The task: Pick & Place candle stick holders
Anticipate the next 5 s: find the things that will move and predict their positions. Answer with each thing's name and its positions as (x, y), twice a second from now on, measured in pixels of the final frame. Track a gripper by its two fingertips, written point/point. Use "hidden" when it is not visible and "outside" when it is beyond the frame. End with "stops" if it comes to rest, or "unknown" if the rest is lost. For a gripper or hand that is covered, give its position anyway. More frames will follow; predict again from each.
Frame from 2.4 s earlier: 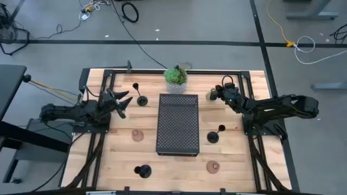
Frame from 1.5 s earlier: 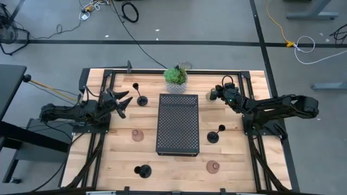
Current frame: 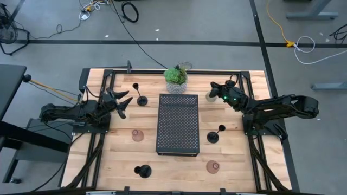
pale green glass candle holder: (211, 96) (211, 96) (211, 96) (211, 96) (211, 96) (211, 96) (211, 96) (211, 96) (211, 95) (209, 94) (204, 96)
robot's right gripper: (210, 83)/(211, 82) (207, 84)/(208, 84) (201, 91)/(203, 90) (204, 88)/(205, 88) (213, 85)/(214, 84) (214, 90)/(216, 89) (213, 94)/(217, 92) (211, 98)/(217, 94) (208, 96)/(215, 92) (207, 92)/(210, 91) (203, 89)/(205, 87)

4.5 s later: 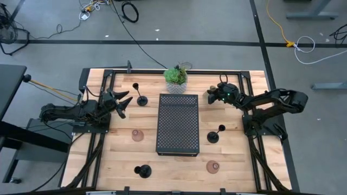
pale green glass candle holder: (209, 94) (204, 96) (199, 98) (188, 103) (185, 105) (186, 106) (188, 105) (191, 103) stops
robot's right gripper: (207, 92)/(210, 91) (203, 89)/(205, 87) (199, 91)/(201, 88) (184, 100)/(187, 97) (183, 101)/(186, 98) (183, 104)/(188, 99) (185, 102)/(191, 96) (195, 105)/(198, 101) (219, 130)/(221, 128) (228, 134)/(230, 132) (219, 142)/(222, 139)

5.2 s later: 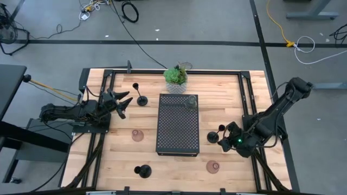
black metal candlestick holder: (216, 134) (216, 134) (216, 133) (213, 131) (213, 116) (204, 105) (186, 100) (172, 96) (176, 90) (181, 85) (178, 88)
robot's left gripper: (130, 93)/(133, 98) (130, 93)/(133, 98) (130, 93)/(133, 98) (130, 93)/(133, 98) (130, 92)/(132, 97) (123, 86)/(125, 90) (127, 93)/(124, 99) (156, 97)/(155, 105) (183, 93)/(183, 100) (178, 95)/(178, 99) (175, 92)/(175, 95)
robot's right gripper: (217, 143)/(221, 141) (216, 140)/(219, 138) (215, 132)/(217, 130) (212, 123)/(213, 123) (217, 109)/(217, 109) (217, 81)/(217, 81) (188, 79)/(188, 79) (169, 93)/(169, 93) (174, 99)/(174, 99) (177, 83)/(177, 83) (178, 80)/(178, 80)

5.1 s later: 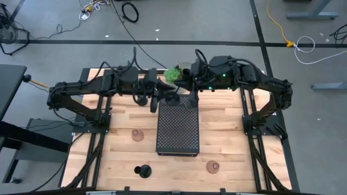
black metal candlestick holder: (177, 89) (173, 90) (172, 89) (169, 85) (167, 89) (170, 93) (173, 96) stops
robot's left gripper: (175, 90)/(175, 93) (177, 89)/(177, 92) (176, 90)/(176, 90) (174, 88)/(174, 89) (171, 91)/(171, 91) (176, 93)/(176, 93) (177, 96)/(178, 97) (178, 96)/(178, 97) (177, 92)/(178, 97) (173, 88)/(173, 95) (159, 87)/(160, 94)
robot's right gripper: (175, 82)/(175, 82) (169, 86)/(169, 86) (171, 88)/(172, 85) (188, 89)/(189, 85) (199, 84)/(200, 82) stops

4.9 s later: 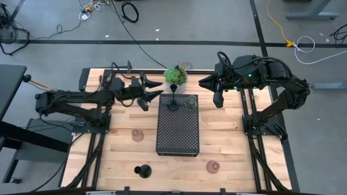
black metal candlestick holder: (140, 95) (140, 95) (140, 95) (140, 95) (140, 95) (140, 95) (140, 95) (144, 91) (148, 96) (163, 114) (174, 115)
robot's left gripper: (162, 85)/(163, 92) (136, 95)/(138, 101) (130, 94)/(134, 98) (133, 92)/(136, 95) (134, 90)/(137, 93) (136, 87)/(140, 90) (139, 89)/(140, 90) (144, 86)/(144, 86) (146, 90)/(147, 91) (166, 110)/(166, 111) (178, 114)/(178, 114)

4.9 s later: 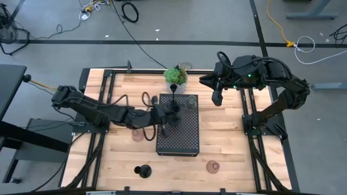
robot's left gripper: (177, 113)/(177, 113) (177, 112)/(177, 112) (177, 112)/(177, 113) (176, 110)/(178, 115) (173, 106)/(175, 112) (162, 104)/(164, 110) (125, 125)/(127, 131) (129, 131)/(131, 137) (133, 132)/(136, 137) (138, 129)/(140, 134) (140, 127)/(142, 132)

